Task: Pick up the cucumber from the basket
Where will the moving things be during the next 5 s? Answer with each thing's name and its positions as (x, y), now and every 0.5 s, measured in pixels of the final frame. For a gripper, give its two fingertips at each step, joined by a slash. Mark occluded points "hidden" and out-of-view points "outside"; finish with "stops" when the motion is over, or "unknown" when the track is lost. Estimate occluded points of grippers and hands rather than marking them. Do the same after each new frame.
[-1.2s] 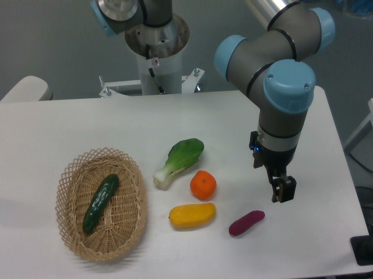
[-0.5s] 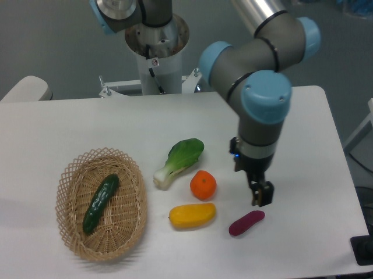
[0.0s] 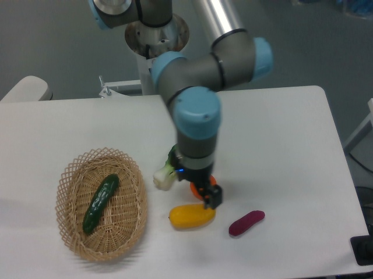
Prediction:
dark green cucumber: (100, 203) (100, 203) (100, 203) (100, 203) (100, 203) (100, 203) (100, 203) (100, 203) (99, 203) (98, 205) (102, 211)
gripper: (207, 206)/(183, 181) (150, 198)/(121, 182) (127, 197)/(97, 185) (118, 200)/(90, 187) (116, 203)/(89, 189) (115, 205)/(88, 191) (111, 204)/(89, 193) (110, 204)/(91, 194) (107, 203)/(93, 195) (105, 204)/(93, 198) (101, 207)/(91, 202)

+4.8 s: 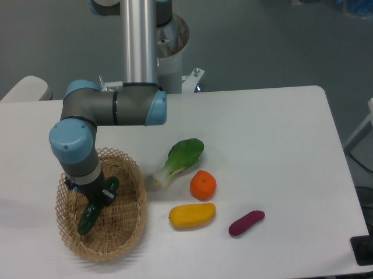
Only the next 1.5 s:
dark green cucumber: (98, 205) (108, 218) (168, 214) (223, 204)
gripper: (104, 204)/(94, 199) (109, 217)/(100, 210) (168, 219)/(158, 212) (235, 205)/(226, 196)

